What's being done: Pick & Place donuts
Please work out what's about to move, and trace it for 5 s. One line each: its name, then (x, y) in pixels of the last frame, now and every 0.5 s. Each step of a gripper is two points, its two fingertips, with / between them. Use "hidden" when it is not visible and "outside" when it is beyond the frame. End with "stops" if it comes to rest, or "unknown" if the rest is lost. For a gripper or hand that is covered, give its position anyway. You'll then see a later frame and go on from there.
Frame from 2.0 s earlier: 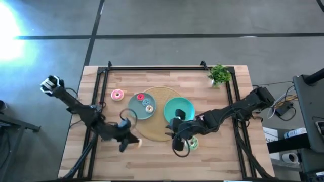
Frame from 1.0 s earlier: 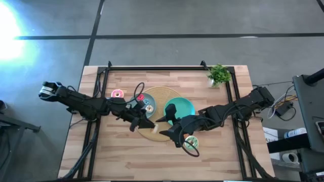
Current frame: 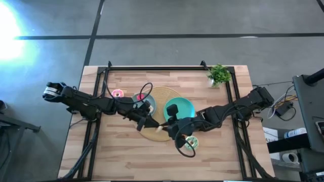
small yellow donut: (159, 129) (162, 127) (151, 120) hidden hidden hidden (143, 112) stops
robot's left gripper: (160, 125)/(160, 125) (157, 117)/(157, 118) (137, 112)/(137, 114) (125, 108)/(125, 111) (117, 99)/(116, 102) (116, 92)/(117, 95) (124, 99)/(126, 101) (129, 95)/(131, 96) (117, 96)/(120, 98) (116, 95)/(119, 97) (118, 96)/(121, 99)
robot's right gripper: (161, 129)/(161, 127) (166, 128)/(166, 128) (153, 121)/(153, 120) (142, 112)/(142, 112) (145, 113)/(146, 112) (142, 109)/(145, 106) (153, 97)/(155, 92) (162, 86)/(165, 81) (170, 89)/(173, 84) stops

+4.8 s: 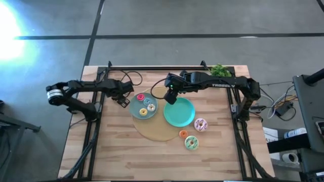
large pink donut: hidden hidden hidden (138, 97) (156, 97) (159, 96) (160, 95) (164, 98) (178, 108) (175, 106) (176, 106)
robot's left gripper: (116, 95)/(120, 99) (119, 97)/(121, 100) (120, 91)/(121, 91) (137, 100)/(137, 100) (154, 99)/(154, 99) (158, 98)/(158, 98) (160, 99)/(160, 100) (154, 94)/(154, 97) (136, 98)/(137, 103) stops
robot's right gripper: (170, 90)/(173, 85) (170, 90)/(173, 85) (172, 92)/(175, 88) (169, 80)/(172, 79) (163, 87)/(166, 86) (163, 94)/(165, 94) (163, 95)/(165, 95) (165, 95)/(166, 95) (177, 108)/(178, 108) (175, 105)/(175, 105) (177, 105)/(179, 104)

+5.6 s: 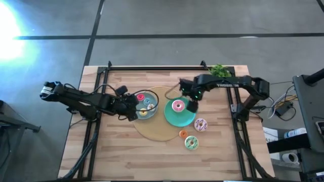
lilac striped donut: (200, 124) (200, 124) (198, 127) (198, 128) (198, 129) (189, 119) (184, 116) stops
green striped donut: (191, 143) (191, 143) (191, 143) (191, 143) (191, 143) (191, 143) (191, 143) (191, 143) (191, 143) (192, 143) (184, 135)
robot's left gripper: (135, 98)/(137, 103) (134, 100)/(136, 104) (135, 101)/(137, 105) (135, 102)/(137, 106) (135, 102)/(137, 106) (135, 102)/(137, 106) (137, 103)/(138, 107) stops
robot's right gripper: (192, 105)/(195, 99) (203, 116)/(206, 111) (201, 123)/(204, 119) (197, 126)/(200, 122) (199, 127)/(200, 125) (189, 113)/(189, 113) (184, 116)/(186, 114) (186, 116)/(190, 110) (194, 136)/(197, 131) (192, 142)/(195, 137) (191, 141)/(191, 141)

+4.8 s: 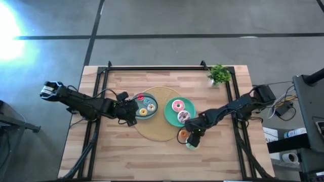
green striped donut: (192, 143) (171, 122) (168, 113) (172, 109) (175, 111) stops
robot's left gripper: (136, 105)/(137, 109) (136, 104)/(137, 108) (136, 104)/(137, 108) (136, 104)/(137, 108) (136, 104)/(137, 108) (136, 104)/(137, 108) (136, 104)/(137, 108) (136, 104)/(137, 108) (136, 104)/(137, 108) (136, 104)/(138, 108) (147, 99)/(148, 103)
robot's right gripper: (193, 140)/(194, 139) (172, 121)/(172, 121) (168, 111)/(168, 111) (172, 107)/(172, 107) (176, 111)/(178, 107) (180, 113)/(182, 108) (186, 137)/(186, 131) (183, 140)/(183, 136) (182, 137)/(183, 134) (183, 133)/(183, 133) (183, 103)/(183, 103)

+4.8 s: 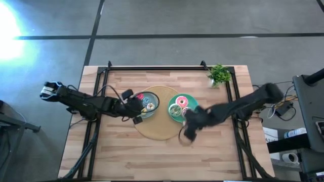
small orange donut with red icing: hidden hidden (167, 76) (161, 73) (161, 71) (161, 72) (160, 73) (160, 74) (157, 75) (142, 90) (137, 106)
robot's left gripper: (142, 102)/(144, 106) (153, 91)/(154, 96) (155, 82)/(157, 87) (154, 75)/(156, 79) (155, 74)/(158, 78) (156, 72)/(159, 76) (155, 71)/(158, 75) (157, 73)/(157, 74) (153, 73)/(154, 73) (141, 87)/(141, 87) (135, 105)/(135, 105)
robot's right gripper: (186, 125)/(186, 125) (181, 80)/(181, 80) (169, 75)/(169, 75) (164, 72)/(164, 72) (164, 71)/(164, 71) (164, 71)/(164, 71) (163, 73)/(163, 73) (162, 74)/(162, 74) (164, 73)/(163, 75) (178, 77)/(180, 78) (180, 78)/(183, 79)

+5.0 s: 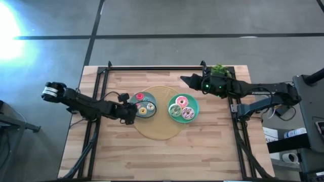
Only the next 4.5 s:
robot's left gripper: (135, 105)/(135, 105) (133, 102)/(133, 102) (135, 106)/(136, 110) (131, 112)/(132, 116) (136, 113)/(135, 117) (134, 112)/(133, 114) (134, 109)/(133, 112) (133, 102)/(132, 105) (130, 108)/(129, 112) (127, 109)/(127, 114)
robot's right gripper: (180, 78)/(183, 79) (179, 78)/(182, 80) (179, 79)/(181, 81) (183, 93)/(183, 90) (199, 107)/(196, 101) (207, 108)/(204, 103) (201, 115)/(201, 110) stops

